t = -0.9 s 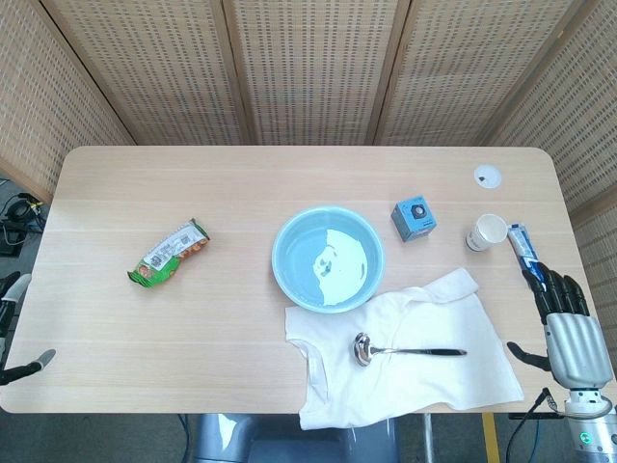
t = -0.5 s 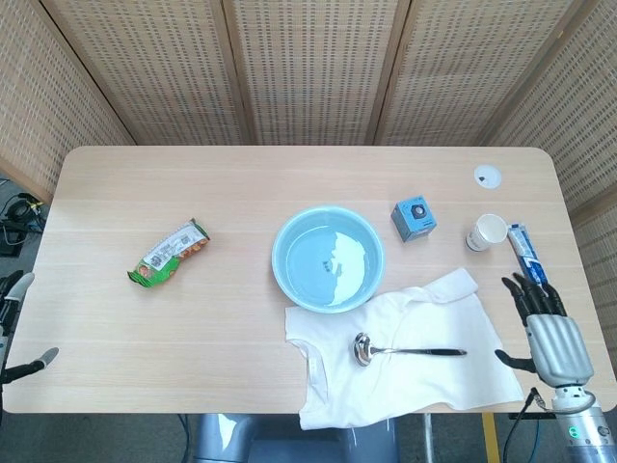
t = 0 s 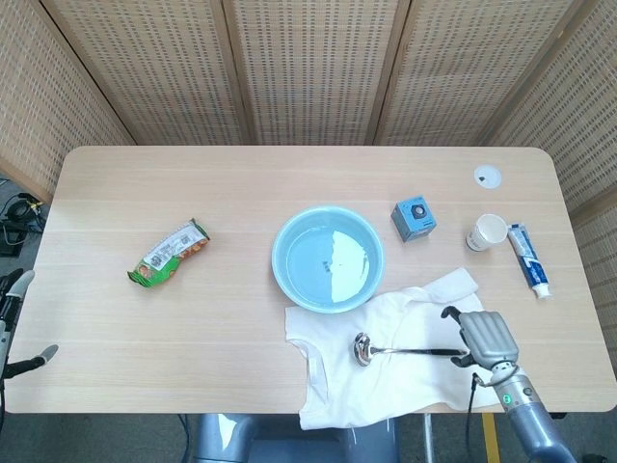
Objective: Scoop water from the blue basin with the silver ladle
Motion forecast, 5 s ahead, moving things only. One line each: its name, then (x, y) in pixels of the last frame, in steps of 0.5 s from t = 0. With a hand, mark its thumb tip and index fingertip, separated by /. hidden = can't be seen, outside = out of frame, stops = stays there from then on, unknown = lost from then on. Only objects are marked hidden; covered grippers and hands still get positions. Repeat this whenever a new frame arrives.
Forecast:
silver ladle: (407, 350) (407, 350) (407, 350) (407, 350) (407, 350) (405, 348) (404, 350) (394, 331) (377, 285) (385, 239) (386, 231)
left robot hand: (57, 346)/(33, 272) (55, 346)/(31, 272) (55, 346)/(31, 272) (55, 346)/(30, 272) (54, 346)/(29, 272) (53, 346)/(28, 272) (53, 346)/(27, 271) (51, 345)/(25, 270) (50, 341)/(21, 266) (51, 339)/(25, 264) (53, 338)/(28, 264)
right robot hand: (452, 360)/(443, 315) (426, 357)/(424, 338) (428, 357)/(426, 340) (429, 357)/(428, 343) (432, 354)/(431, 344) (432, 348)/(431, 340) (432, 342)/(430, 335) (425, 318)/(422, 311) (409, 268)/(404, 258) (398, 228)/(398, 216) (399, 218)/(406, 208)

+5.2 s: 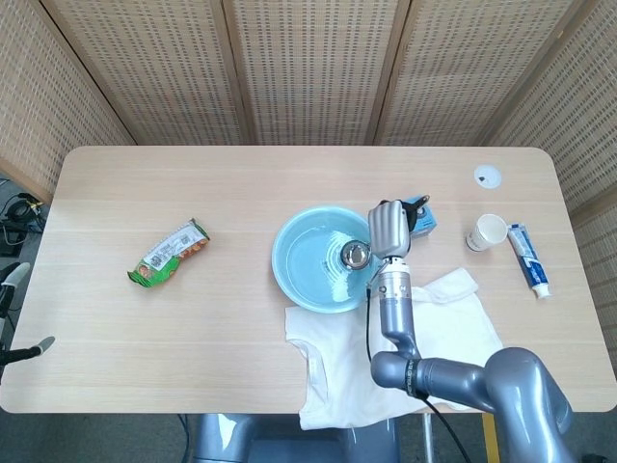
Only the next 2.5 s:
silver ladle: (385, 231) (371, 245) (361, 260) (373, 250) (384, 238) (386, 232)
right robot hand: (401, 216)/(410, 208) (390, 231)/(398, 225) (389, 246)/(397, 239) (391, 238)/(398, 227) (399, 225)/(403, 212) (398, 221)/(401, 207)

